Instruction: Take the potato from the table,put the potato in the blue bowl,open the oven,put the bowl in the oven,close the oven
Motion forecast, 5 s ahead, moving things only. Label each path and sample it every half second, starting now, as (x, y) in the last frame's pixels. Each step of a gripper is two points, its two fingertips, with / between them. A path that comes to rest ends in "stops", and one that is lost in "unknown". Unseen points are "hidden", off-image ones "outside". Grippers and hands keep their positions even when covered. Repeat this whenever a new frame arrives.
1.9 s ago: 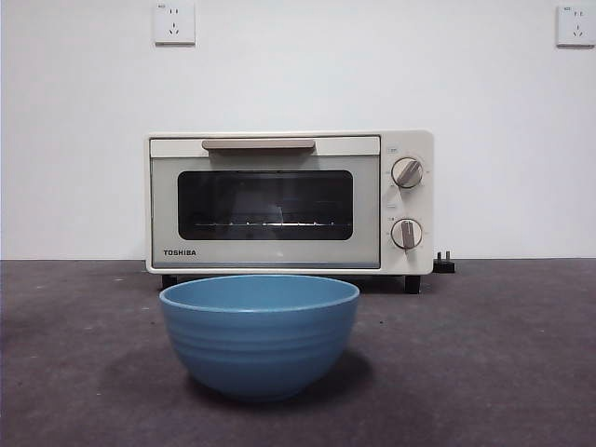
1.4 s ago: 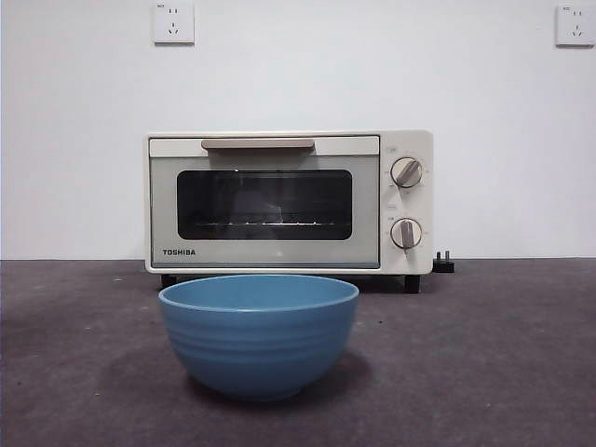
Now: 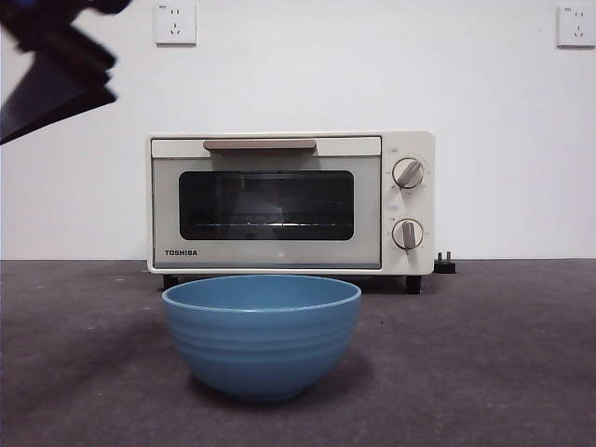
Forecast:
brown potato: hidden hidden hidden hidden hidden (4, 172) (59, 128) (152, 85) (225, 136) (268, 178) (272, 211)
right gripper: outside outside outside outside outside outside outside (118, 102)/(211, 116) (190, 159)/(284, 160) (228, 201)/(318, 207) (231, 228)/(319, 242)

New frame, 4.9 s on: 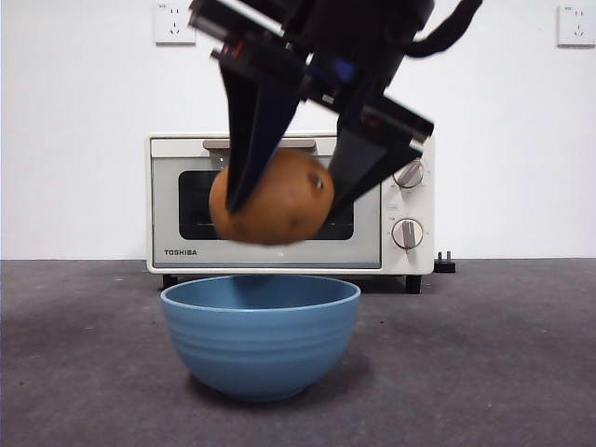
brown potato: (271, 197) (276, 266) (274, 322) stops
left gripper: outside outside outside outside (171, 45)/(177, 40) (203, 91)/(208, 86) (226, 120)/(231, 115) (230, 119)/(235, 114) (237, 140)/(243, 136) (237, 141)/(243, 137) (238, 149)/(245, 143)
right gripper: (230, 212)/(318, 228) (233, 286)/(322, 293) (218, 279)/(319, 293) (224, 134)/(317, 153) outside outside outside outside outside outside outside

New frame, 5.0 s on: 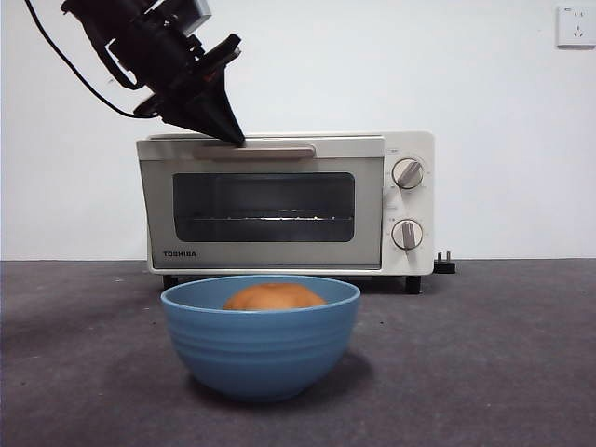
brown potato: (274, 322) (274, 322) (274, 322) (274, 322) (274, 322) (274, 322) (274, 322) (274, 322) (277, 321) hidden (254, 133)
blue bowl: (260, 333) (260, 333) (260, 333) (260, 333) (260, 333) (260, 333) (260, 333) (260, 333) (261, 325) (239, 235) (254, 140)
oven door with glass window: (264, 203) (255, 224) (252, 249) (251, 274) stops
left gripper: (238, 146)/(245, 141) (238, 209)/(244, 203) (207, 254)/(214, 249) (175, 202)/(183, 197) (116, 43)/(125, 37) outside outside outside outside outside outside
right gripper: outside outside outside outside outside (406, 75)/(467, 102) (365, 206)/(415, 230) (337, 303)/(385, 315) (347, 326)/(358, 332) (320, 244)/(324, 249) (304, 161)/(307, 165)

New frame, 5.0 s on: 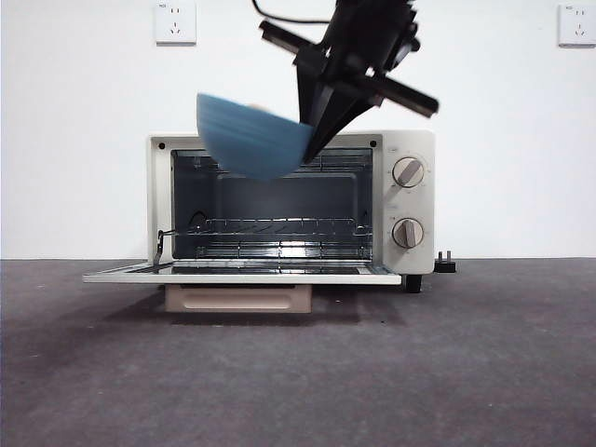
brown potato: (253, 130) (279, 186) (310, 189) (302, 196) hidden hidden hidden hidden hidden hidden hidden
blue bowl: (253, 138) (280, 192) (306, 197) (301, 203) stops
left gripper: outside outside outside outside outside outside outside (58, 21)/(68, 15) (98, 227)/(106, 219) (78, 292)/(85, 284) (84, 297)/(89, 291)
right gripper: (303, 159)/(306, 163) (324, 201)/(327, 205) (347, 203)/(351, 206) (334, 196)/(344, 200) (327, 194)/(343, 199) (331, 171)/(348, 177) (350, 69)/(371, 76) outside outside outside outside

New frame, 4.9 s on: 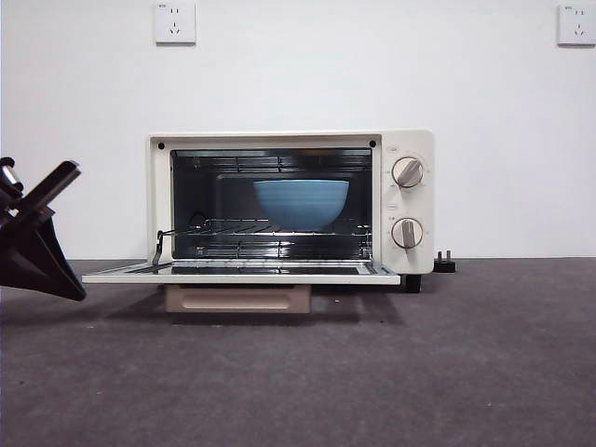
blue bowl: (301, 204) (303, 195) (304, 191) (304, 197) stops
oven door with glass window: (251, 274) (254, 248) (261, 216) (266, 201) stops
left gripper: (80, 301)/(86, 294) (110, 271)/(114, 265) (144, 203)/(148, 199) (165, 146)/(168, 141) (166, 107)/(169, 102) (131, 20)/(135, 15) outside outside outside outside outside

